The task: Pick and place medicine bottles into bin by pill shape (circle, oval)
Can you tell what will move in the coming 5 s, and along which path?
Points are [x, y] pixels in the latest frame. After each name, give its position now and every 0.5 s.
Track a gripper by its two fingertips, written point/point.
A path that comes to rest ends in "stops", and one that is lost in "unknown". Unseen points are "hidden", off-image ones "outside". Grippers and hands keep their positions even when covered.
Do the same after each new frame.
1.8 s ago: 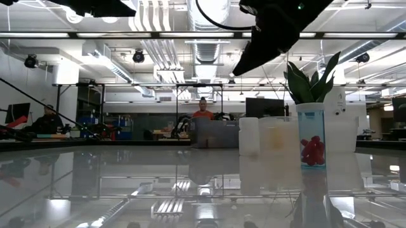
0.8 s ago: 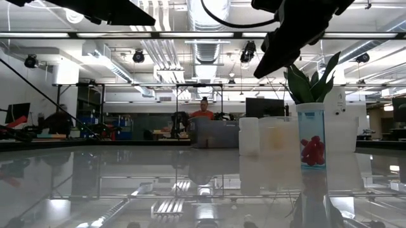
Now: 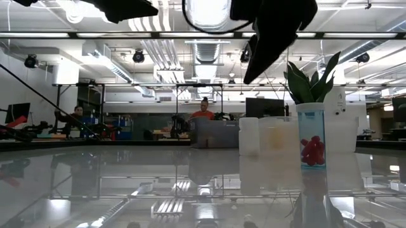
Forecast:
white medicine bottle: [249, 136] [249, 136] [249, 136] [249, 136] [244, 127] [225, 90] hidden hidden hidden hidden hidden
robot's left gripper: [151, 6]/[157, 11] [146, 7]/[151, 13] [145, 9]/[150, 16] stops
robot's right gripper: [247, 79]/[244, 84] [247, 109]/[245, 111] [246, 128]/[244, 125] [241, 126]/[240, 125] [242, 127]/[241, 126] [207, 41]/[208, 50] outside outside outside outside outside

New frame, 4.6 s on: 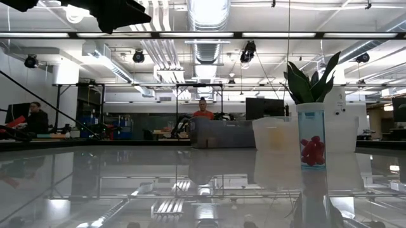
white medicine bottle: hidden hidden hidden [203, 49] [215, 100] [230, 118] [233, 129] [232, 135] stops
robot's left gripper: [145, 10]/[150, 18] [145, 11]/[150, 18] [145, 11]/[150, 19] [145, 11]/[150, 19] [145, 12]/[150, 20] [144, 14]/[149, 22] [144, 14]/[149, 22] [144, 13]/[149, 21] [144, 21]/[151, 21] [161, 21]/[169, 15] [204, 11]/[216, 1]
robot's right gripper: outside outside outside [205, 44]/[211, 47] [207, 96]/[212, 96] [221, 110]/[225, 109] [233, 124]/[238, 123] [232, 119]/[239, 116] [237, 79]/[241, 81] [263, 35]/[254, 46] [281, 18]/[270, 25]

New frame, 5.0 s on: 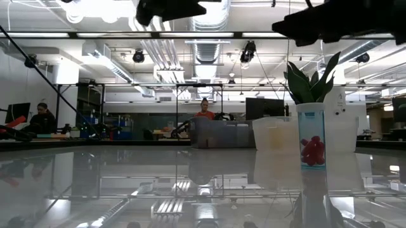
robot's left gripper: [204, 11]/[216, 1] outside [237, 0]/outside [255, 26]/[268, 15] [282, 71]/[296, 70] [284, 86]/[294, 82] [295, 70]/[308, 61] [294, 89]/[319, 82] [298, 108]/[325, 102] [299, 110]/[318, 107] [296, 116]/[305, 115]
robot's right gripper: [281, 18]/[270, 25] [280, 47]/[275, 50] [292, 19]/[286, 23] outside/[298, 6] outside/[295, 2] [302, 0]/[294, 8] [301, 6]/[294, 15] [302, 21]/[295, 30] [302, 20]/[295, 29] [301, 15]/[294, 24] [300, 10]/[294, 18]

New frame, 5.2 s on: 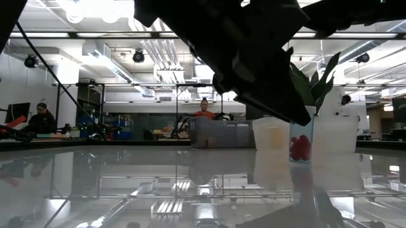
blue bottle with red pills: [301, 134] [291, 115] [296, 89] [290, 109] [288, 123] [288, 130] [287, 132] stops
robot's left gripper: [295, 116]/[302, 116] [288, 101]/[293, 101] [291, 80]/[296, 79] [284, 94]/[288, 93] [285, 107]/[289, 107] [284, 110]/[289, 110] [282, 110]/[291, 110] [275, 94]/[283, 94] [257, 47]/[262, 45] [215, 35]/[217, 34] [181, 35]/[182, 37]
robot's right gripper: [300, 10]/[294, 17] [299, 3]/[294, 9] [299, 0]/[294, 5] [297, 3]/[294, 6] [297, 4]/[294, 7] [297, 5]/[294, 8] [297, 5]/[294, 8] [297, 6]/[294, 9] [297, 1]/[294, 7] outside/[293, 11] outside/[281, 9]

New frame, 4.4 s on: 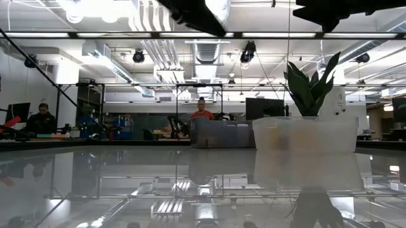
robot's left gripper: [224, 34]/[227, 33] [186, 36]/[188, 38] [163, 32]/[164, 33] [158, 34]/[159, 35] [158, 35]/[159, 36] [155, 29]/[156, 30] [154, 31]/[154, 31] stops
robot's right gripper: [297, 0]/[294, 10] outside/[283, 6] [297, 31]/[299, 53] [383, 46]/[392, 57] outside outside outside outside outside [357, 65]/[365, 69] [264, 57]/[270, 62]

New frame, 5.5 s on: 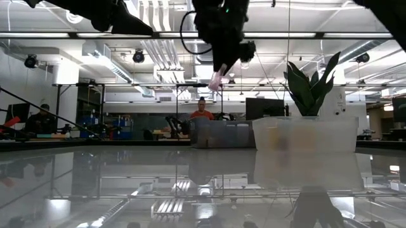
pink medicine bottle: [217, 77] [226, 105] [226, 120] [226, 132] stops
robot's left gripper: [152, 31]/[152, 32] [152, 30]/[152, 32] [152, 30]/[152, 32] [152, 30]/[152, 32] [152, 30]/[152, 32] [152, 30]/[152, 32] [152, 30]/[153, 32] [152, 29]/[153, 31] [152, 30]/[153, 31] [153, 28]/[154, 28] [162, 36]/[164, 32]
robot's right gripper: [217, 74]/[222, 77] [225, 102]/[229, 102] [230, 120]/[232, 120] [227, 128]/[229, 128] [225, 128]/[227, 128] [224, 128]/[228, 127] [220, 111]/[225, 110] [211, 80]/[216, 81] [212, 59]/[216, 60] [223, 65]/[226, 67] [225, 46]/[227, 48]

